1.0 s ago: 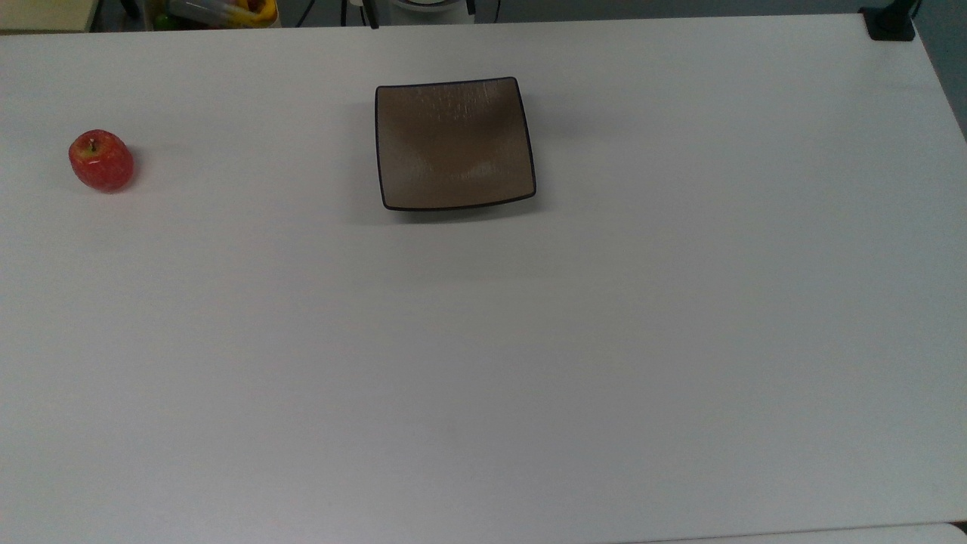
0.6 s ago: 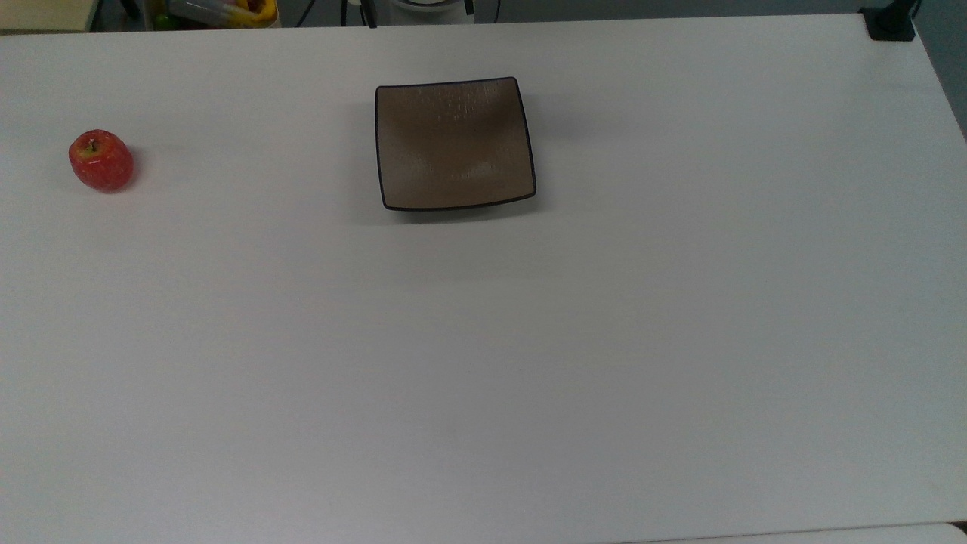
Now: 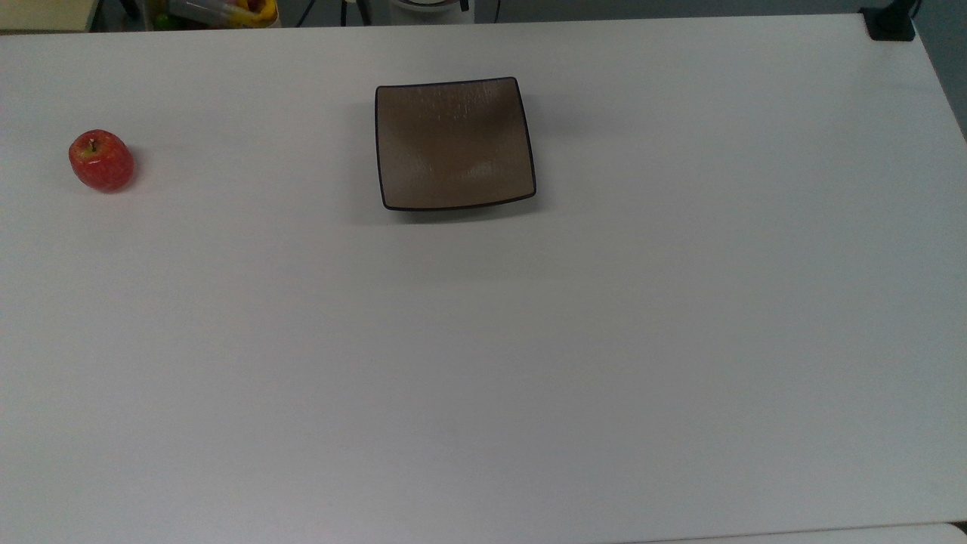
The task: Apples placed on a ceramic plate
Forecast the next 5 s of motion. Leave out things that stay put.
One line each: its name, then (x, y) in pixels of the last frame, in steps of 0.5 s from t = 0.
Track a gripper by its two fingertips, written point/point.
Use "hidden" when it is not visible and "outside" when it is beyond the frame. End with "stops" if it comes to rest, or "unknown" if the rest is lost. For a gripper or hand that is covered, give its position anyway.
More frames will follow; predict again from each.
red apple: (101, 160) (101, 160) (101, 160) (101, 160) (101, 160) (101, 160) (101, 160) (101, 160) (102, 160) (102, 154) (120, 112)
gripper: (371, 19)/(459, 7) (309, 3)/outside outside (79, 6)/outside (39, 72)/(123, 62) (48, 132)/(124, 120) (62, 157)/(133, 145) (63, 162)/(132, 150) (74, 166)/(130, 156) (76, 166)/(128, 156) (75, 118)/(130, 106)

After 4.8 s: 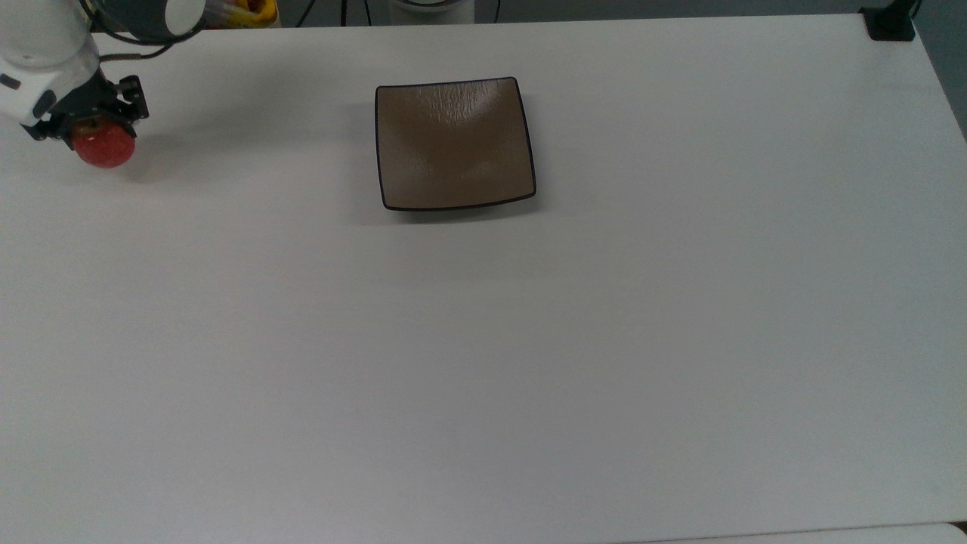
red apple: (101, 138) (160, 56) (245, 0) (360, 18) (426, 65) (457, 114) (459, 144) stops
gripper: (74, 141)/(128, 130) (113, 68)/(170, 51) outside (337, 21)/(395, 4) (400, 66)/(452, 50) (431, 119)/(477, 106) (434, 151)/(479, 138) (432, 153)/(478, 141) (426, 153)/(484, 138) (414, 97)/(483, 82) outside

